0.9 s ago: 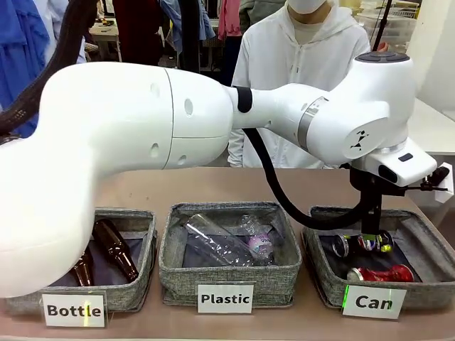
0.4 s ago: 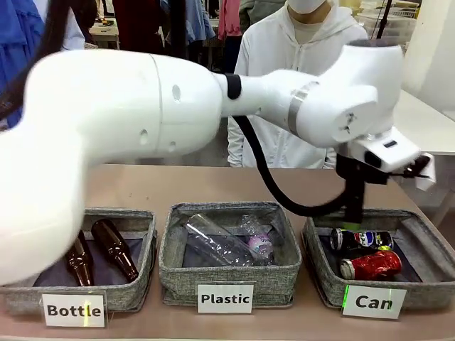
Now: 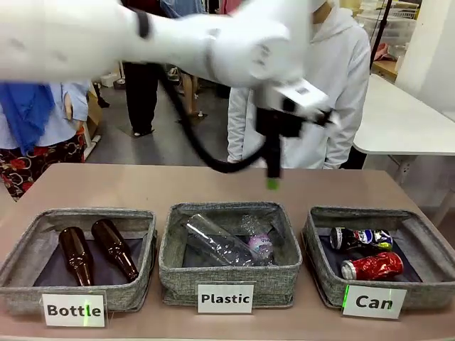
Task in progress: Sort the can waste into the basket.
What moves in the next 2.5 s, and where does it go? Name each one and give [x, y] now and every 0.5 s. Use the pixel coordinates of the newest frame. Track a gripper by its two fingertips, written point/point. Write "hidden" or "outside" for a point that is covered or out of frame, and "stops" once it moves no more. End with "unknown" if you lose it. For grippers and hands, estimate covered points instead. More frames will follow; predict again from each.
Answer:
robot's left gripper: [279, 192]/[279, 169] [162, 172]/[153, 156] [101, 199]/[98, 200] [87, 161]/[99, 176] [90, 158]/[101, 172] [89, 158]/[101, 172]
robot's right gripper: outside [385, 191]/[381, 173] [325, 203]/[322, 174] [347, 203]/[350, 168] [334, 207]/[335, 172] [335, 207]/[336, 172]

